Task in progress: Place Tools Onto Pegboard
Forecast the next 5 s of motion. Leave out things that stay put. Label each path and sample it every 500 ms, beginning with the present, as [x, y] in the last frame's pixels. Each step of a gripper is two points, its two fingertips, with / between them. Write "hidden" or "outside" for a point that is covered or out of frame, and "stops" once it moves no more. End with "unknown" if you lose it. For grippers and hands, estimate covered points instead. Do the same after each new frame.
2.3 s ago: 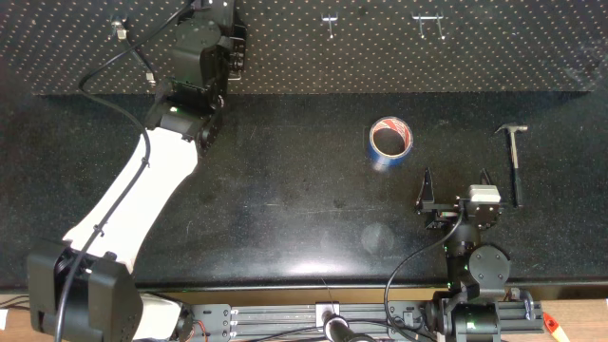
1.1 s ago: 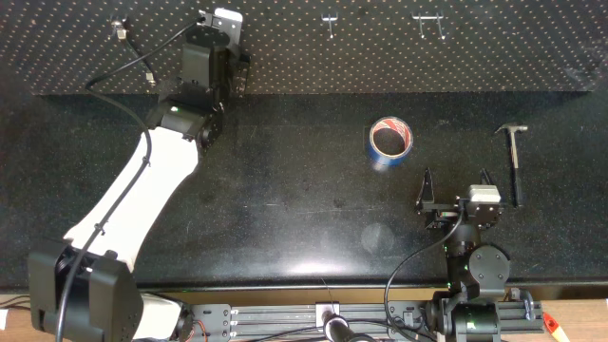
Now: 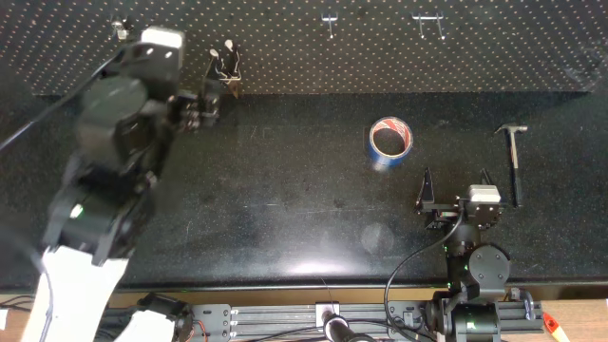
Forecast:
left gripper: [144, 52]/[213, 58] [108, 96]/[182, 111] [75, 145]/[148, 144] [107, 172]/[167, 164] [123, 175]/[181, 170] [144, 171]/[199, 173] [154, 171]/[209, 177] stops
right gripper: [427, 167]/[484, 168] [427, 167]/[484, 168] [427, 167]/[484, 168] [427, 167]/[484, 168] [427, 167]/[484, 168] [427, 167]/[484, 168] [427, 167]/[484, 168] [427, 168]/[485, 167] [444, 123]/[506, 123] [423, 114]/[483, 114] [389, 120]/[442, 118]

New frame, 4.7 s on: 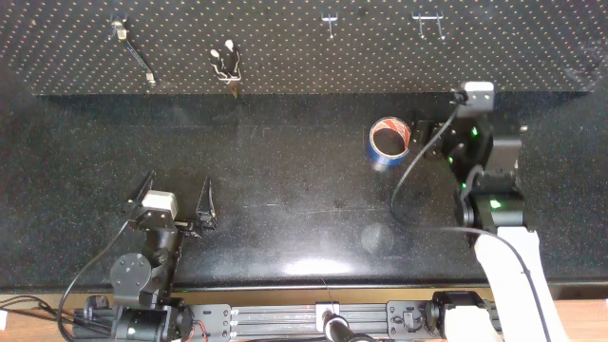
blue tape roll: [389, 143] [389, 143] [389, 143] [390, 143] [390, 143] [393, 136] [398, 118] [404, 101] [381, 81] [358, 62] [335, 43]
right gripper: [415, 110]/[474, 110] [372, 127]/[421, 123] [357, 150]/[400, 146] [362, 150]/[396, 147] [367, 151]/[392, 148] [373, 144]/[391, 142] [382, 127]/[394, 126] [391, 110]/[398, 109] [370, 94]/[376, 93] [348, 79]/[353, 76] [326, 63]/[331, 60]

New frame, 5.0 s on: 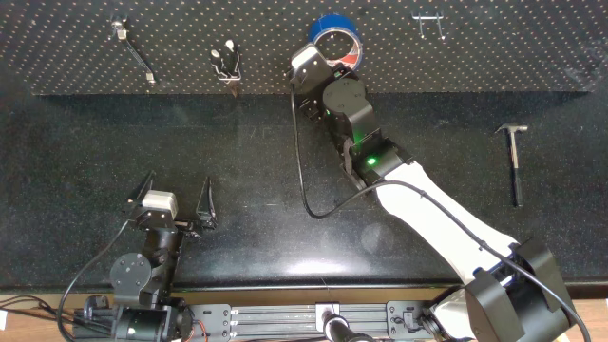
right gripper: [326, 63]/[331, 60] [327, 62]/[332, 59] [321, 63]/[340, 52] [327, 78]/[372, 52] [404, 96]/[460, 79] [502, 103]/[561, 112] [533, 124]/[588, 141] [528, 143]/[581, 154] [514, 167]/[557, 170] [503, 183]/[541, 181] [497, 182]/[536, 181]

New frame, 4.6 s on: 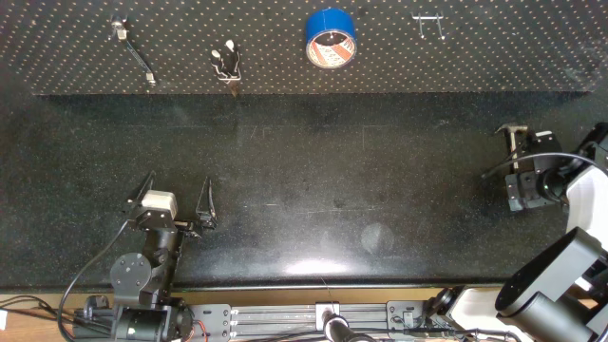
right gripper: [501, 186]/[539, 182] [496, 181]/[535, 180] [492, 177]/[532, 179] [491, 181]/[529, 180] [496, 183]/[524, 180] [503, 182]/[520, 180] [506, 181]/[517, 179] stops

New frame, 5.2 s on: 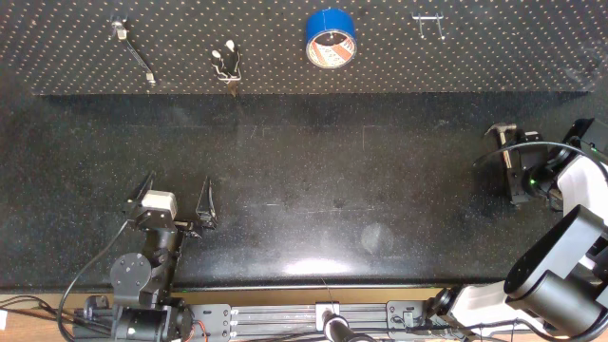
claw hammer with black grip: [508, 162] [509, 161] [514, 155] [523, 142] [530, 115] [518, 88] [495, 68] [469, 50] [455, 47] [440, 44] [438, 34]
right gripper: [507, 179]/[515, 178] [508, 177]/[516, 176] [513, 172]/[520, 171] [522, 163]/[529, 162] [526, 139]/[535, 139] [511, 113]/[520, 114] [488, 94]/[497, 95] [465, 77]/[473, 77] [452, 73]/[460, 73] [439, 69]/[447, 68] [435, 60]/[444, 60]

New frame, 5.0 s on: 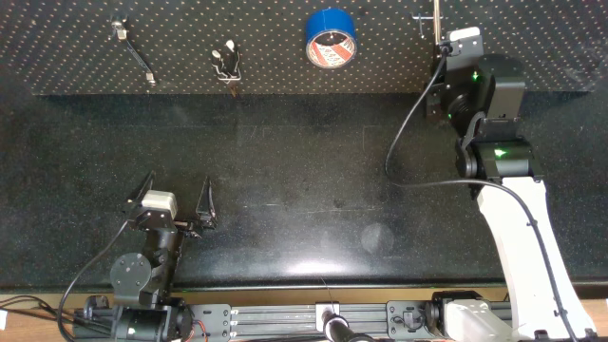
claw hammer with black grip: [438, 34] [435, 35] [431, 36] [428, 38] [426, 43] stops
right gripper: [435, 60]/[444, 60] [430, 61]/[438, 61] [426, 61]/[435, 61] [423, 63]/[432, 63] [421, 64]/[433, 64] [408, 65]/[450, 64] [408, 63]/[457, 62] [416, 73]/[468, 72] [436, 116]/[492, 120] [443, 152]/[500, 155] [437, 163]/[493, 164]

